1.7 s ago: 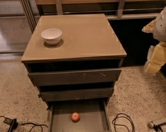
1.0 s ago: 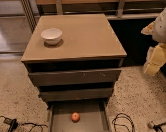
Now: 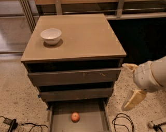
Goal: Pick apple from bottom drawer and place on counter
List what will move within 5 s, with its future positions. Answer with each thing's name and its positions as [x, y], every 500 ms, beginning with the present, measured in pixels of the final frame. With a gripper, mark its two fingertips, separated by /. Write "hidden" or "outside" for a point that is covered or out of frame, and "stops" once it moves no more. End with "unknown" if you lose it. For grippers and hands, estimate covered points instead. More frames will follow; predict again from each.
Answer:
robot gripper with yellow fingers: [122, 65]/[125, 109] [117, 73]/[117, 115] [109, 81]/[109, 121] [102, 88]/[103, 126] [98, 94]/[99, 129] [97, 97]/[97, 130] [98, 98]/[96, 127] [99, 97]/[96, 126] [95, 98]/[93, 126] [91, 101]/[89, 127] [89, 103]/[87, 127]

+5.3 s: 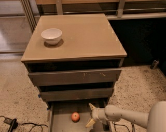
red apple: [75, 117] [75, 117] [75, 117] [75, 117] [75, 117] [75, 117] [75, 117] [75, 117] [75, 117] [76, 116] [78, 114]
robot gripper with yellow fingers: [89, 104]/[87, 127] [88, 104]/[85, 127] [85, 105]/[83, 127] [82, 105]/[80, 128] [80, 106]/[77, 128] [78, 108]/[75, 127] [76, 110]/[74, 125] [75, 111]/[74, 123] [75, 112]/[73, 122] [76, 111]/[74, 122] [77, 109]/[76, 119]

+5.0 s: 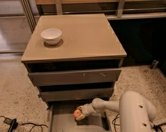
red apple: [78, 114] [80, 115] [82, 114] [84, 110] [86, 107] [88, 99] [92, 88] [97, 74] [96, 68] [91, 50] [91, 40]
robot gripper with yellow fingers: [77, 109]/[76, 119] [79, 110]/[79, 121] [81, 108]/[81, 120] [83, 104]/[83, 117] [85, 100]/[85, 113] [86, 92]/[86, 107] [88, 79]/[90, 98] [93, 65]/[94, 84] [92, 58]/[93, 77] [90, 40]/[87, 59] [92, 30]/[86, 49]

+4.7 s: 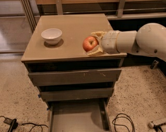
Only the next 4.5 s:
red apple: [91, 44] [92, 38] [90, 36] [89, 36] [88, 37] [89, 39] [90, 41] [91, 42] [91, 41] [92, 41]
robot gripper with yellow fingers: [91, 34]/[86, 53] [93, 28]/[86, 47] [92, 26]/[84, 44] [91, 27]/[83, 45] [90, 29]/[82, 45] [91, 31]/[83, 46] [93, 33]/[84, 47] [93, 35]/[85, 48] [94, 34]/[86, 48] [95, 34]/[86, 48]

